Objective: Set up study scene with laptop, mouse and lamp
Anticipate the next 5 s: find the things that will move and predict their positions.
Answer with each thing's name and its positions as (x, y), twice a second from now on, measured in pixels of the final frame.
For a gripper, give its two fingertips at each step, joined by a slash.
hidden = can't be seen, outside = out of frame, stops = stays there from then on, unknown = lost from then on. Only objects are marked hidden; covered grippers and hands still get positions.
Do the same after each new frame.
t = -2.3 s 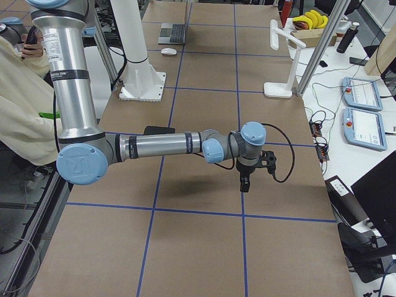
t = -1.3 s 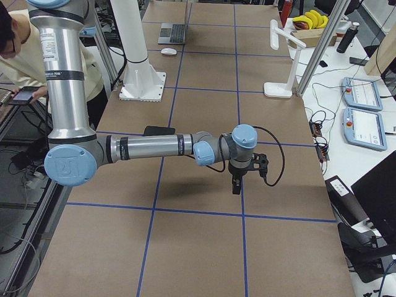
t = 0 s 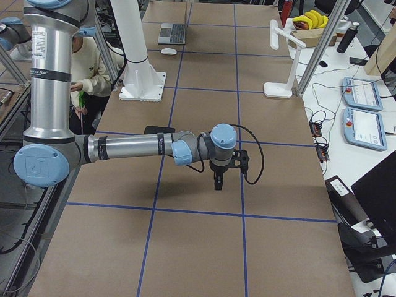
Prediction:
grey laptop: (175, 32) (175, 32) (175, 32) (175, 32) (175, 32) (175, 32) (176, 32) (177, 32) (177, 32) (188, 35) (199, 39)
robot's left gripper: outside outside (189, 2)/(200, 4) (187, 8)/(198, 10) (183, 7)/(194, 10) (182, 7)/(193, 10) (182, 8)/(193, 10) (184, 10)/(191, 12) (189, 13)/(189, 13) (193, 14)/(194, 15) (208, 14)/(208, 14)
robot's right gripper: (217, 168)/(217, 187) (213, 166)/(213, 185) (213, 163)/(213, 182) (213, 163)/(214, 183) (214, 163)/(214, 182) (214, 162)/(214, 182) (214, 162)/(214, 181) (213, 161)/(213, 181) (212, 160)/(212, 180) (211, 161)/(211, 180) (209, 163)/(209, 182)

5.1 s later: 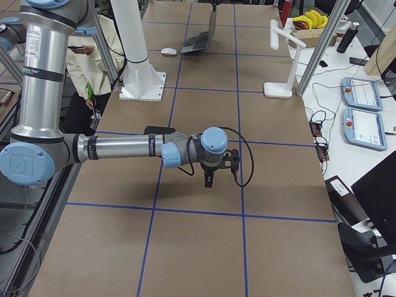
grey laptop: (202, 40) (209, 48) (216, 57) (223, 64) (229, 69) (235, 75) (241, 76) stops
robot's left gripper: (212, 13)/(213, 13) (228, 13)/(229, 13) (230, 28)/(231, 28) (241, 36)/(241, 36) (246, 48)/(247, 48) (251, 53)/(252, 53) (254, 50)/(257, 49) (241, 37)/(255, 34) (228, 27)/(239, 28) (222, 24)/(228, 27) (220, 23)/(224, 27)
robot's right gripper: (209, 164)/(208, 183) (205, 168)/(203, 187) (203, 169)/(201, 189) (202, 171)/(200, 191) (201, 173)/(198, 193) (201, 174)/(198, 194) (202, 173)/(199, 193) (203, 173)/(200, 192) (203, 172)/(200, 191) (196, 160)/(192, 178) (185, 150)/(183, 167)

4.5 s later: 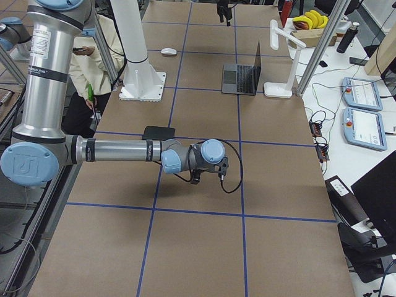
black mouse pad: (158, 134) (158, 134) (158, 134) (158, 134) (158, 134) (158, 134) (158, 134) (158, 134) (164, 131) (174, 127) (197, 111)
robot's left gripper: (222, 24)/(228, 27) (220, 23)/(224, 27) (221, 24)/(223, 28) (221, 24)/(223, 28) (221, 24)/(222, 28) (221, 24)/(222, 28) (221, 24)/(222, 29) (221, 24)/(222, 29) (221, 24)/(222, 28) (220, 21)/(220, 25) (221, 15)/(221, 19)
robot's right gripper: (197, 161)/(194, 180) (186, 150)/(184, 168) (178, 140)/(176, 157) (176, 130)/(173, 145) (170, 124)/(166, 138) (163, 127)/(159, 140) (161, 129)/(157, 143) (158, 135)/(156, 141) (157, 137)/(157, 137) (173, 128)/(172, 128) (196, 109)/(196, 109)

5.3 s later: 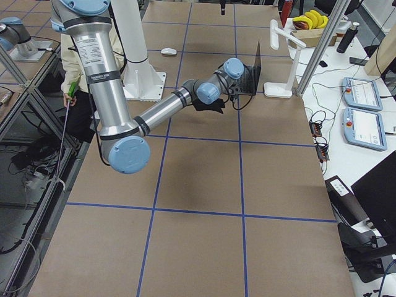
black mouse pad: (209, 103) (219, 97) (230, 90) (238, 90) (239, 106) stops
robot's left gripper: (222, 13)/(222, 16) (222, 11)/(222, 15) (222, 11)/(222, 14) (222, 11)/(222, 14) (222, 11)/(222, 14) (220, 11)/(222, 15) (210, 22)/(213, 28) (197, 36)/(198, 43) (185, 44)/(185, 51) (177, 47)/(176, 55) (174, 47)/(172, 55)
robot's right gripper: (207, 97)/(207, 97) (220, 89)/(220, 89) (230, 82)/(230, 83) (237, 80)/(237, 81) (241, 75)/(239, 87) (235, 91)/(233, 104) (227, 127)/(226, 142) (213, 164)/(217, 180) (207, 176)/(214, 193) stops

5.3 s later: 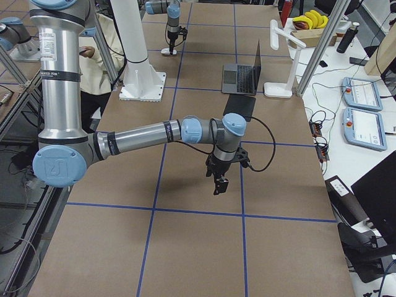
white computer mouse: (169, 51) (169, 51) (171, 51) (177, 49) (190, 53) (212, 64) (223, 73) (228, 81) (232, 89) (237, 96) hidden
robot's left gripper: (172, 48)/(171, 56) (171, 49)/(169, 56) (171, 50)/(169, 55) (181, 48)/(180, 52) (202, 54)/(201, 58) (216, 62)/(216, 65) (225, 79)/(226, 82) (228, 91)/(229, 95) (234, 90)/(235, 95) (235, 87)/(237, 93) (233, 77)/(234, 84)
robot's right gripper: (208, 178)/(216, 194) (208, 177)/(216, 194) (209, 178)/(216, 194) (210, 176)/(217, 193) (212, 170)/(219, 186) (213, 165)/(218, 182) (213, 162)/(218, 179) (212, 158)/(217, 175) (212, 156)/(217, 173) stops

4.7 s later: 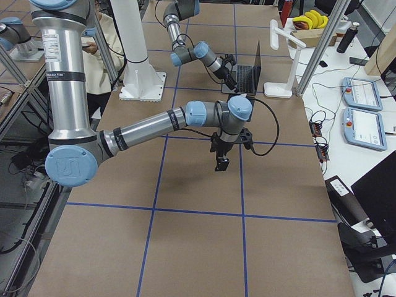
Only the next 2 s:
robot's left gripper: (236, 84)/(237, 91) (228, 69)/(228, 75) (219, 42)/(218, 49) (228, 21)/(227, 28) (232, 4)/(230, 11)
robot's right gripper: (212, 153)/(217, 170) (215, 157)/(220, 175) (225, 164)/(228, 182) (233, 163)/(234, 182) (233, 167)/(233, 186)

